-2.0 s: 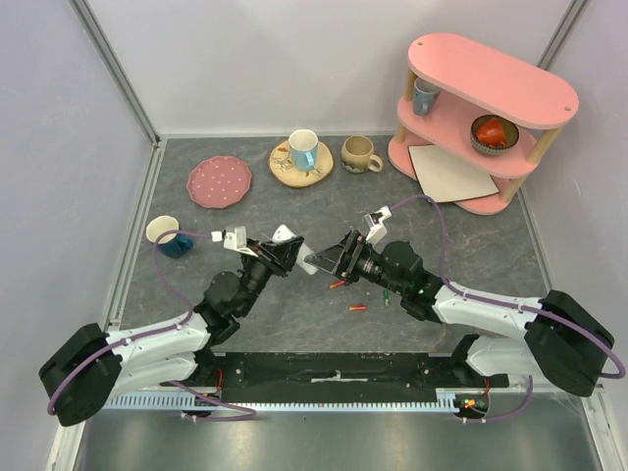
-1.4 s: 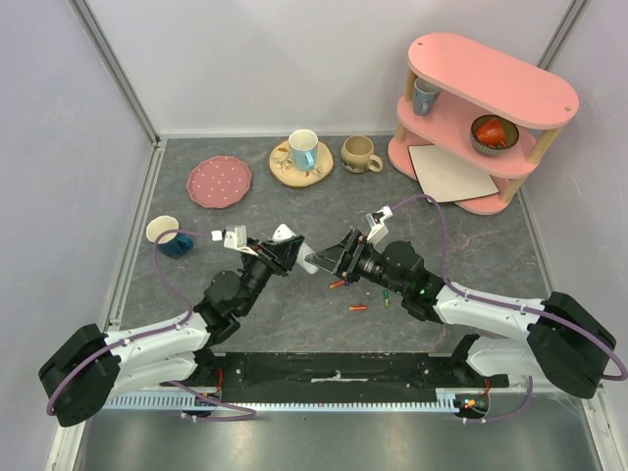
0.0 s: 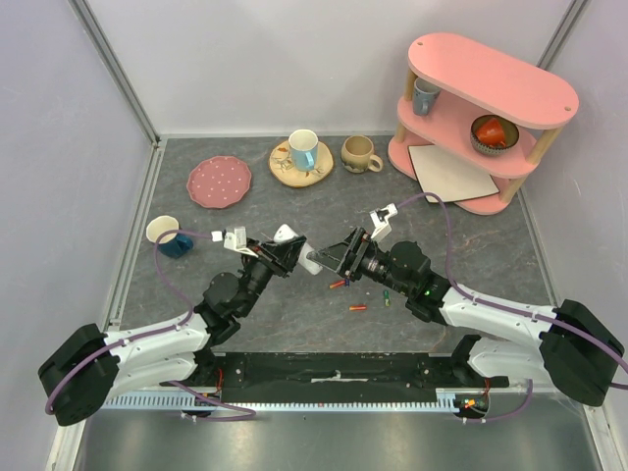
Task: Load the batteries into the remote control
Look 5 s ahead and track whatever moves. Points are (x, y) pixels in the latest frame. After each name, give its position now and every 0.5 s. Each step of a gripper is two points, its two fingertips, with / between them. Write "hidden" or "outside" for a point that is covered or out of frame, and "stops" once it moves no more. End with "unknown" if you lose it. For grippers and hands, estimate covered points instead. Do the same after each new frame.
robot's right gripper: (309, 255)/(319, 260) (309, 255)/(320, 260) (315, 258)/(327, 263) (321, 265)/(332, 269) (323, 265)/(334, 269) (325, 261)/(337, 266) (325, 262)/(337, 266) stops

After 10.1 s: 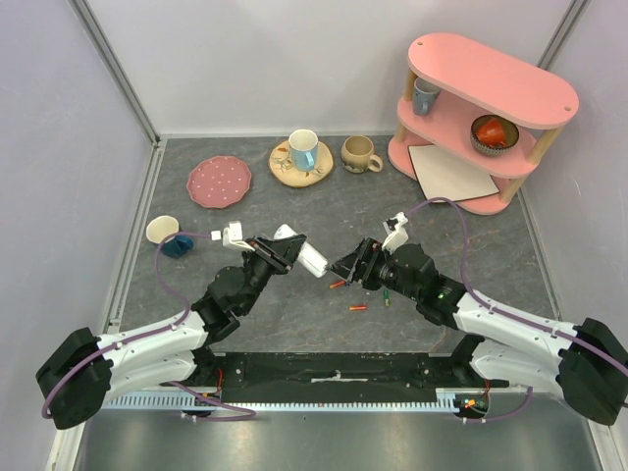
robot's right gripper: (327, 268)/(343, 272) (327, 268)/(344, 272) (328, 268)/(346, 272) (328, 268)/(346, 272) (329, 267)/(347, 271) (330, 268)/(348, 272) (330, 267)/(349, 271) (332, 268)/(351, 271) (334, 269)/(355, 271) stops

